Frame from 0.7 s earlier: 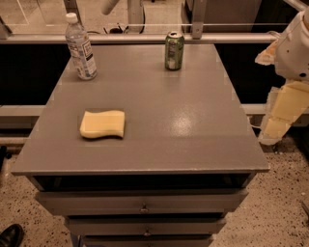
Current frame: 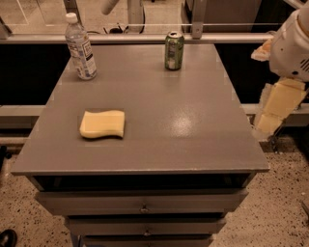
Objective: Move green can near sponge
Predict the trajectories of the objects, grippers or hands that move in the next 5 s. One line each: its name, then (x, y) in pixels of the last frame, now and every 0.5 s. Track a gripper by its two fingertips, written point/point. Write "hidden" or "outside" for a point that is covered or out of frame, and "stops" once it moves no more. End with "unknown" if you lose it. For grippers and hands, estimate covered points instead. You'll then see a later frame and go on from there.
green soda can: (174, 51) (174, 51) (174, 51) (174, 51) (174, 51) (174, 51) (174, 51) (175, 50) (176, 49) (172, 49) (162, 58)
robot gripper: (256, 136)/(252, 56) (234, 117)/(238, 46) (213, 98)/(224, 35) (194, 83)/(213, 28) (183, 78)/(208, 29) (174, 69)/(198, 34) (166, 59)/(188, 38) (162, 52)/(180, 38) (163, 47)/(176, 39) (160, 47)/(172, 39) (150, 57)/(161, 46)

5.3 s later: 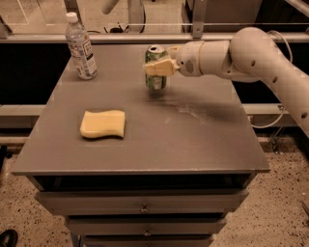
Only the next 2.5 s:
green soda can: (156, 68) (146, 80) (135, 92) (131, 103) (131, 106) (131, 107)
robot gripper: (144, 68)/(155, 54) (134, 82)/(145, 63) (122, 96)/(133, 74) (119, 109)/(129, 84) (126, 120)/(137, 80) (132, 129)/(145, 73)

